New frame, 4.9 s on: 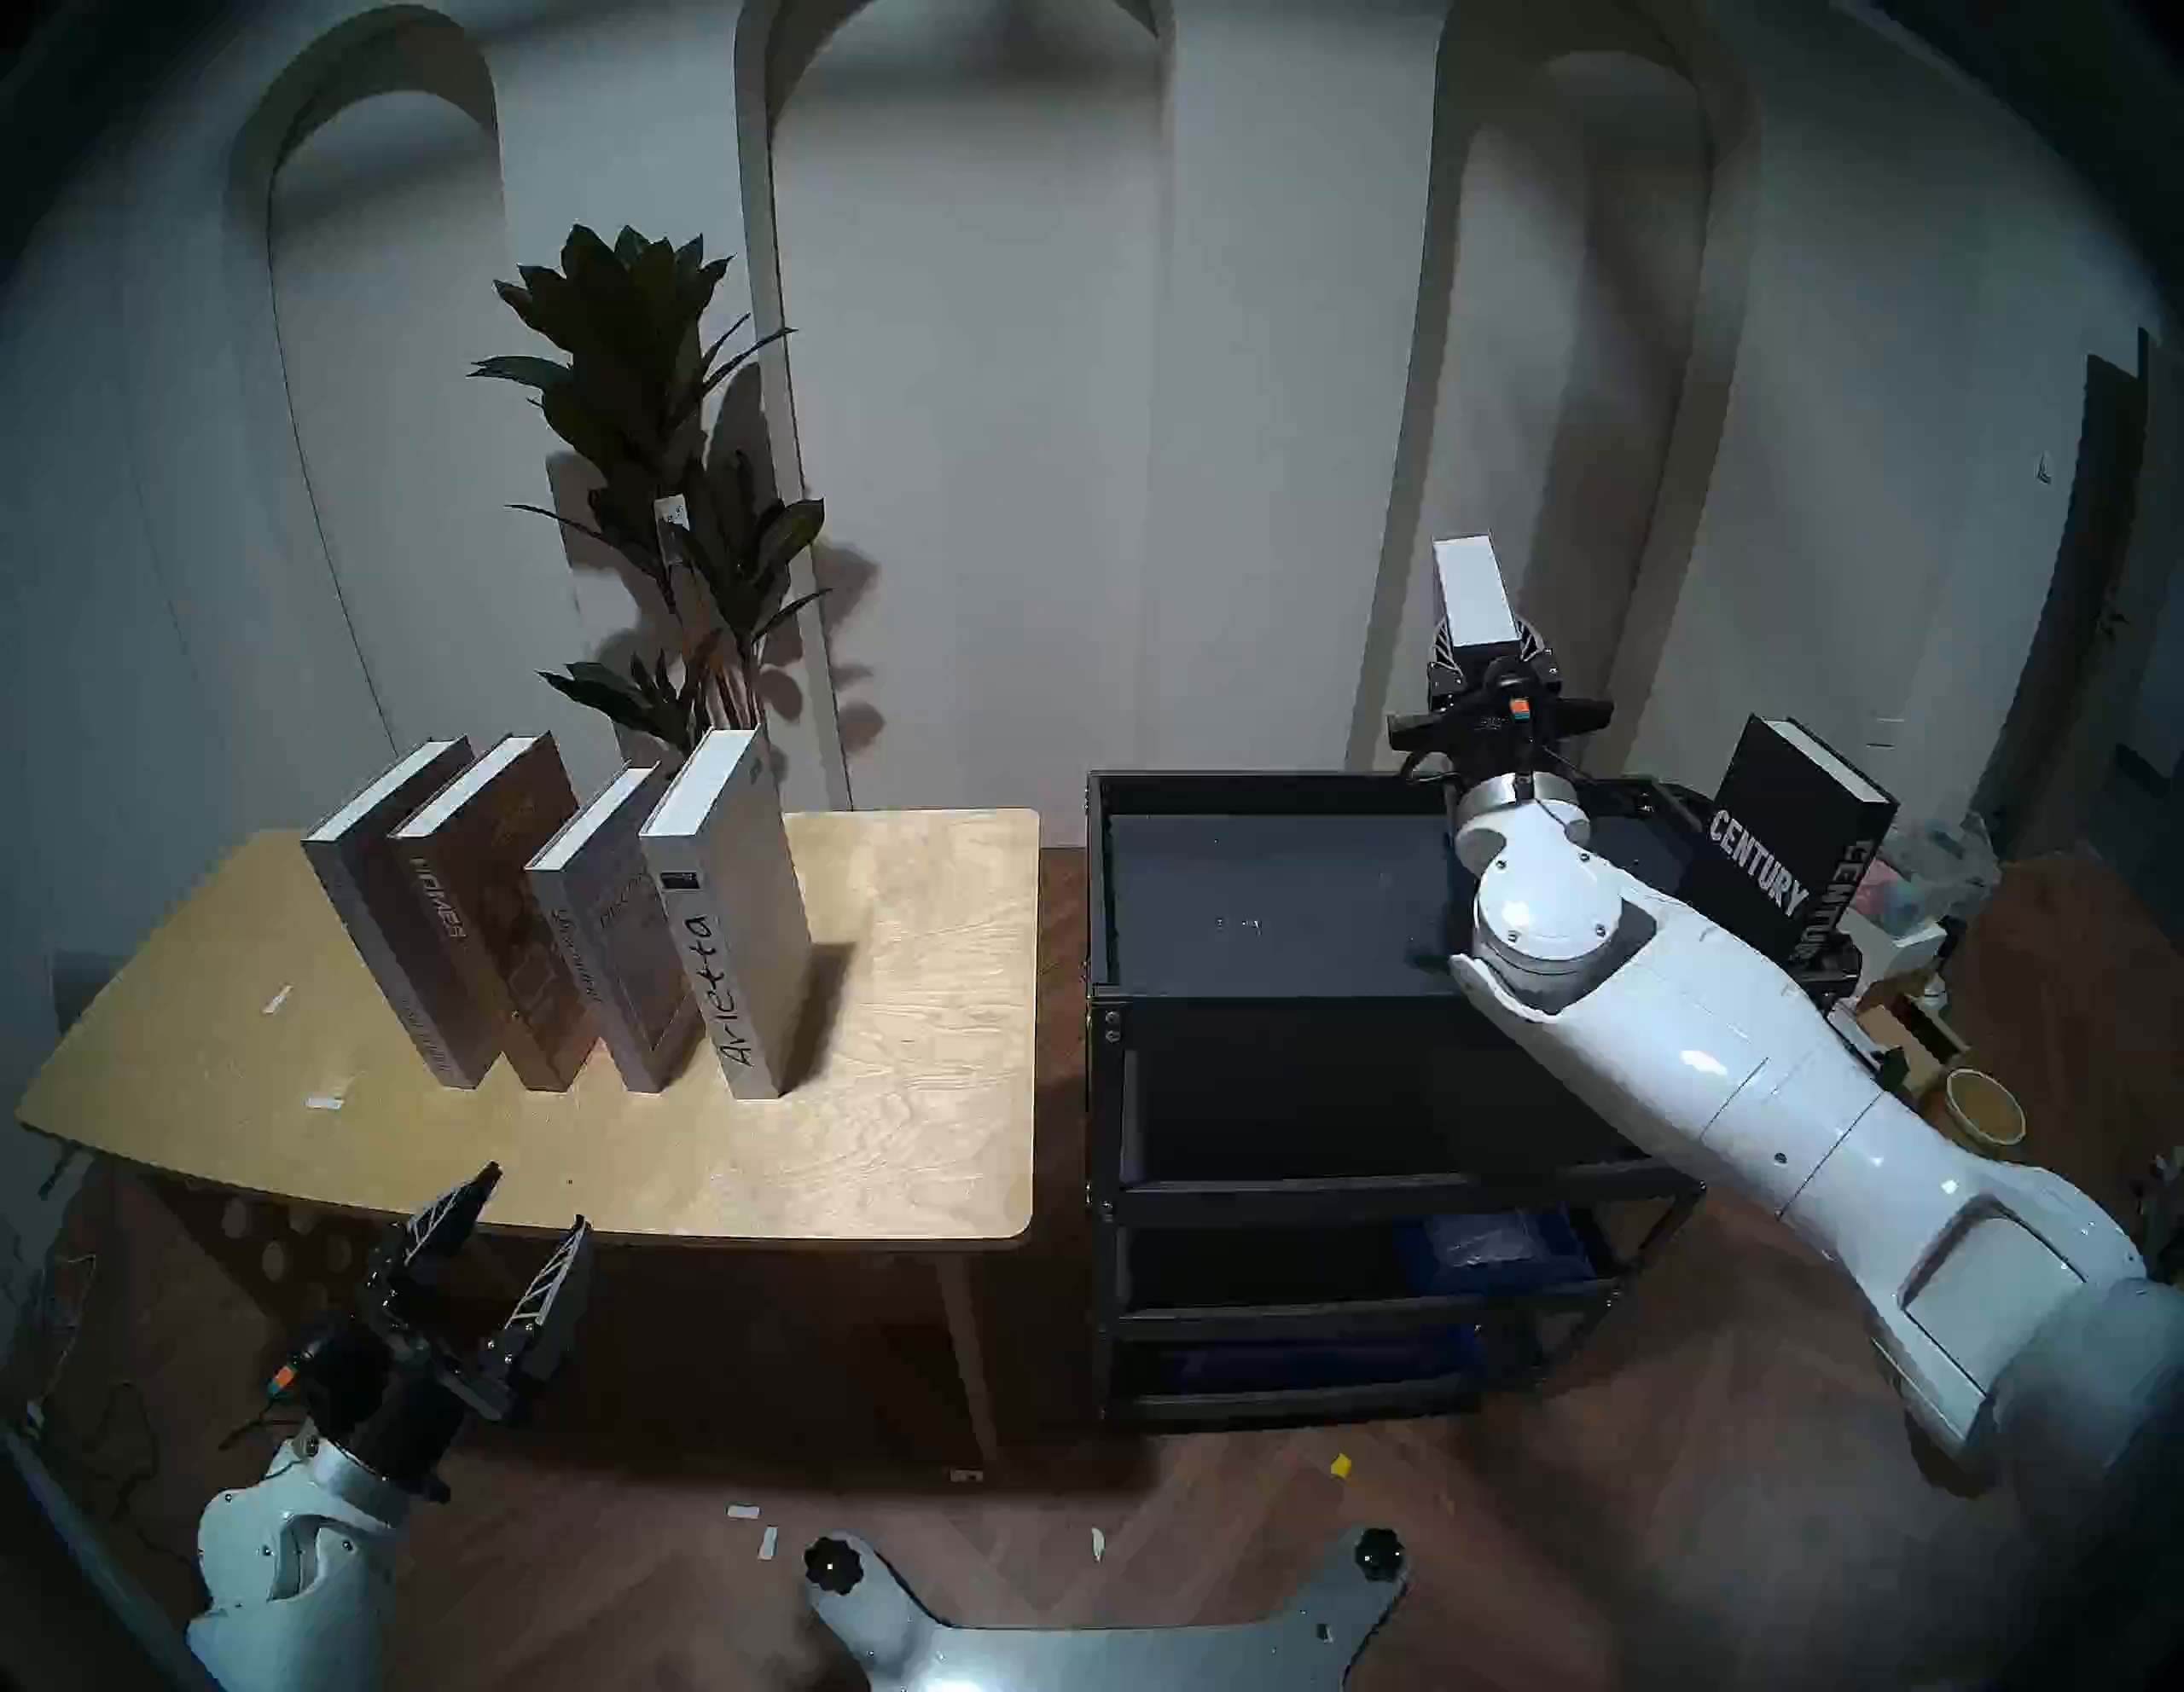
grey imra book: [1478, 696] [1505, 720] [1558, 737] [1613, 763] [1676, 812] [1719, 807] [1725, 797] [1733, 791] [1736, 796] [1723, 806] [1738, 839]
robot's right gripper: [1497, 621]/[1448, 626] [1524, 646]/[1476, 655] [1573, 672]/[1527, 682] [1666, 670]/[1621, 678] [1725, 726]/[1682, 735] [1788, 730]/[1740, 736] [1780, 725]/[1735, 730] [1787, 700]/[1746, 703] [1787, 714]/[1746, 719] [1783, 723]/[1742, 726] [1799, 773]/[1758, 774]

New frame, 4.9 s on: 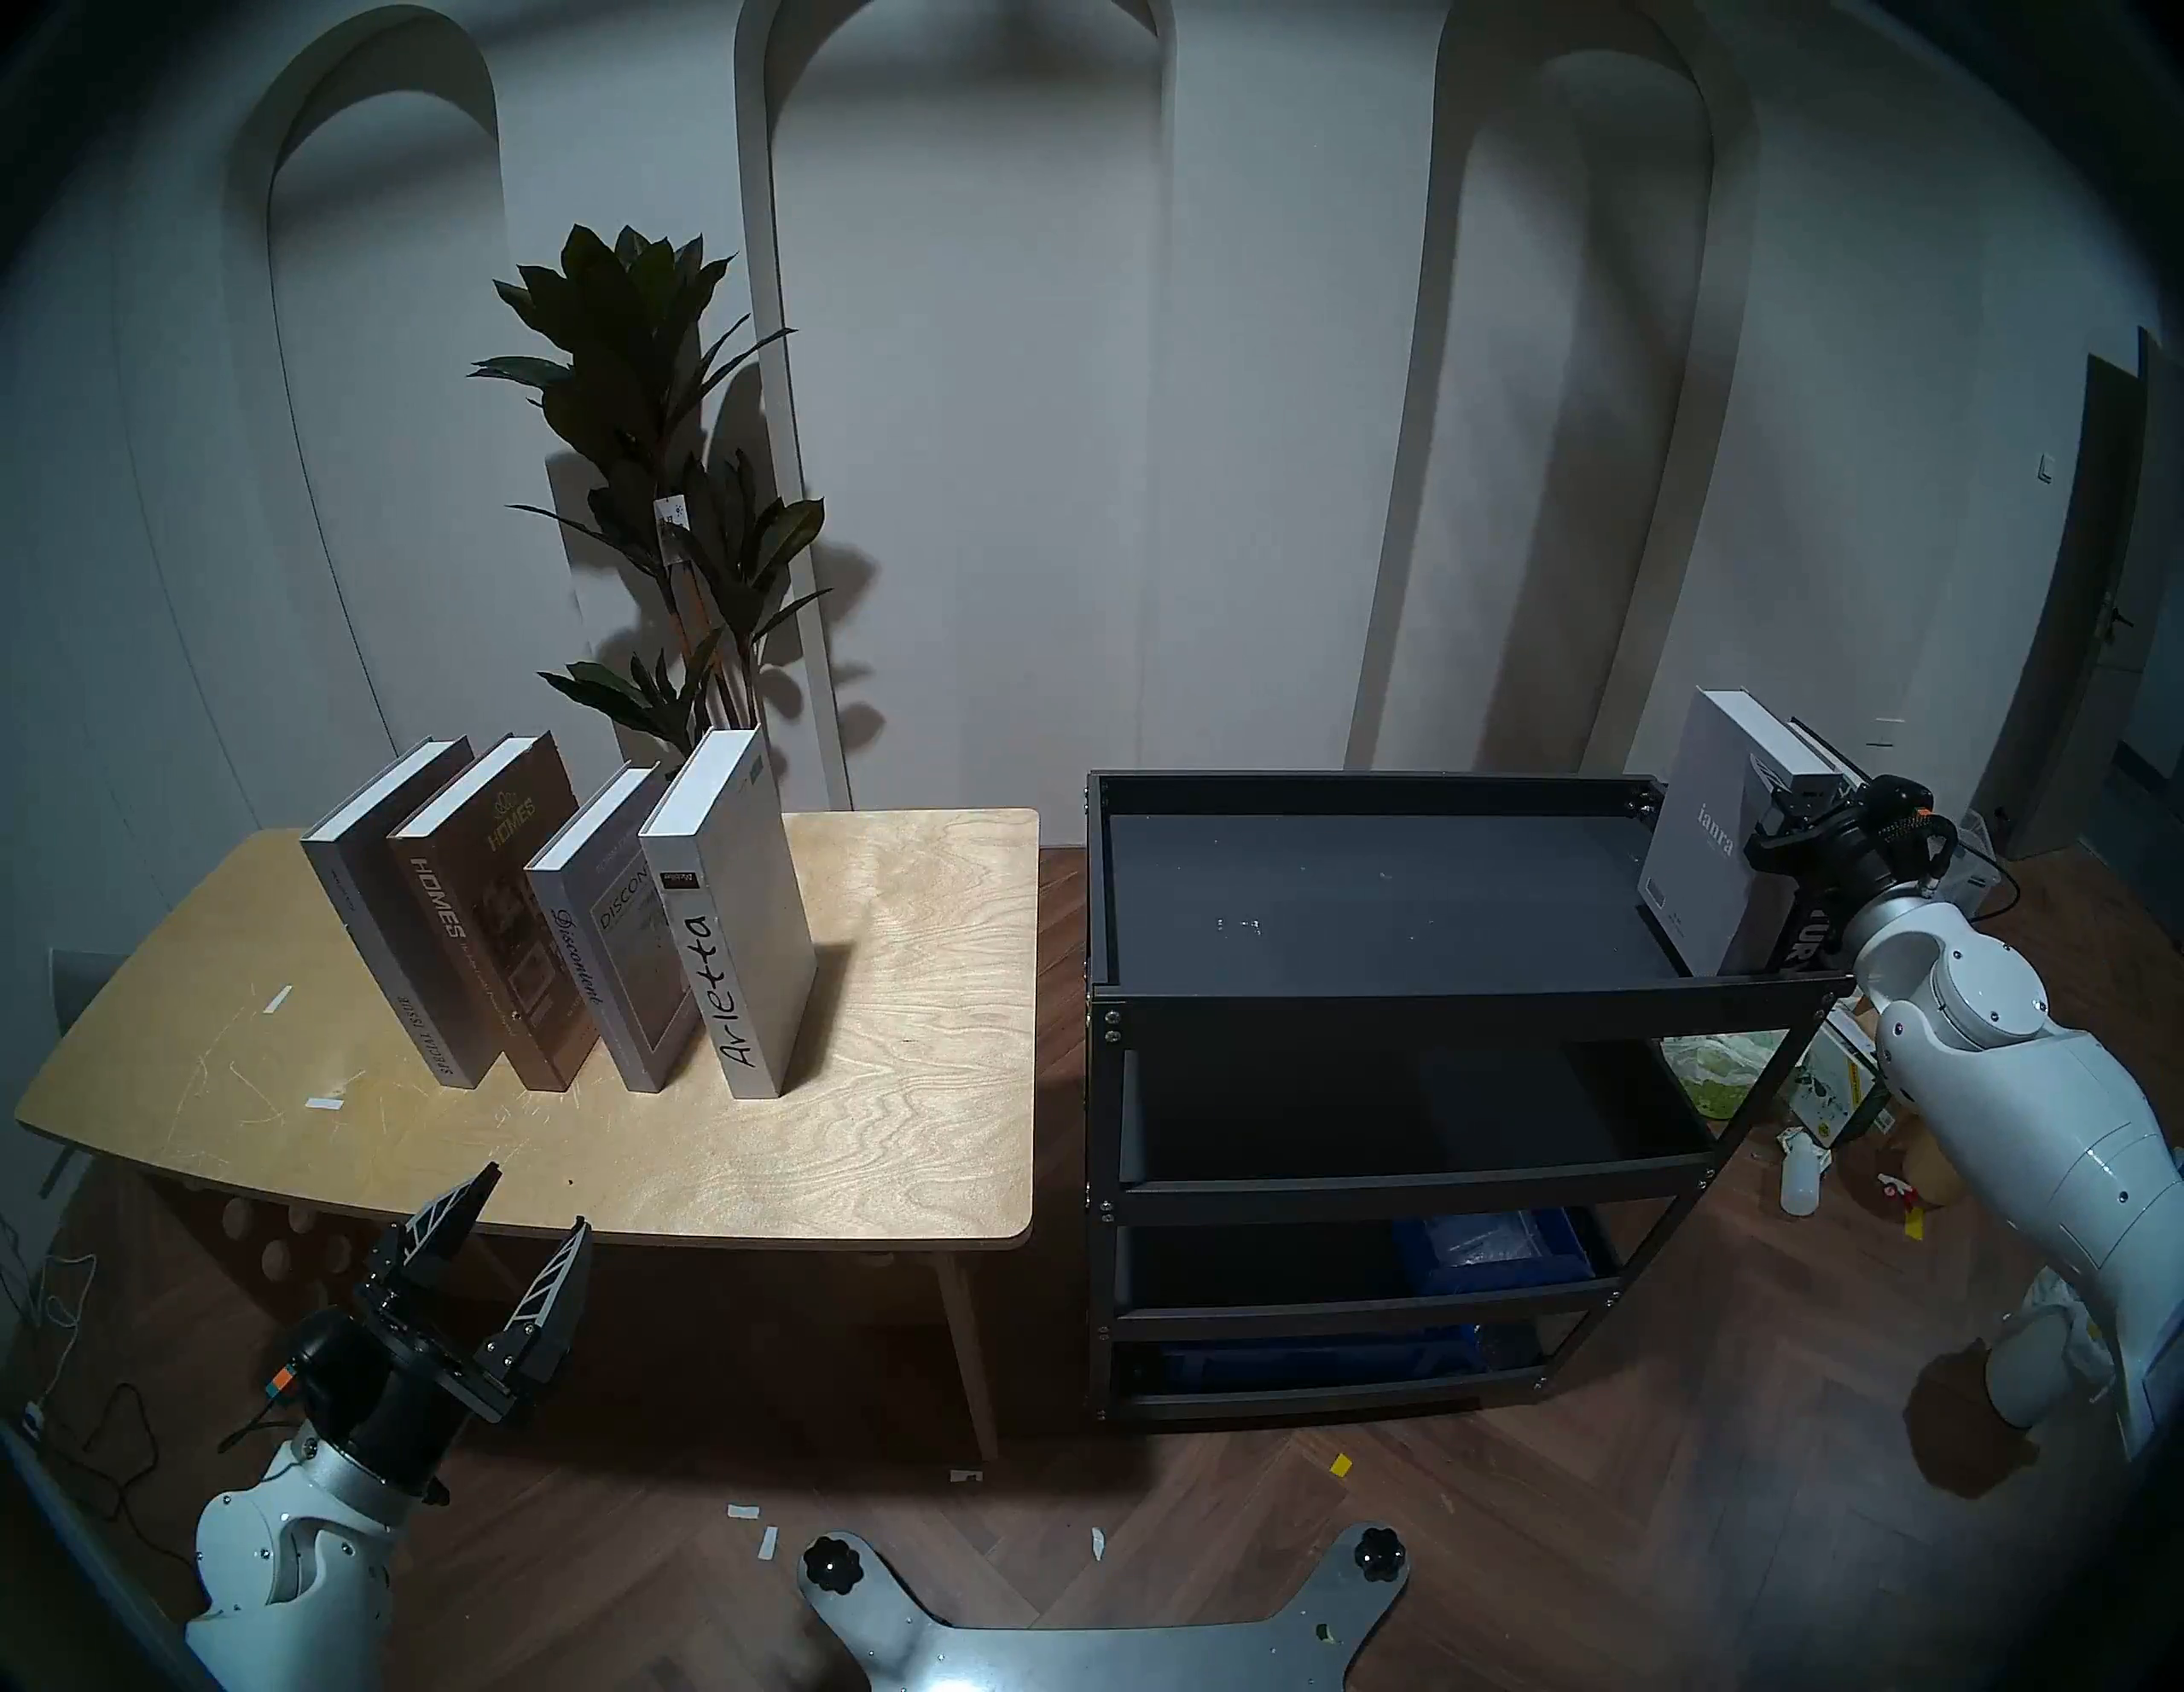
robot's right gripper: [1797, 765]/[1757, 766] [1799, 784]/[1760, 785] [1821, 807]/[1783, 806] [1832, 805]/[1786, 804] [1833, 786]/[1745, 787] [1858, 702]/[1766, 702] outside/[2029, 673] outside outside [2044, 837]/[2043, 836] [2020, 853]/[2018, 852]

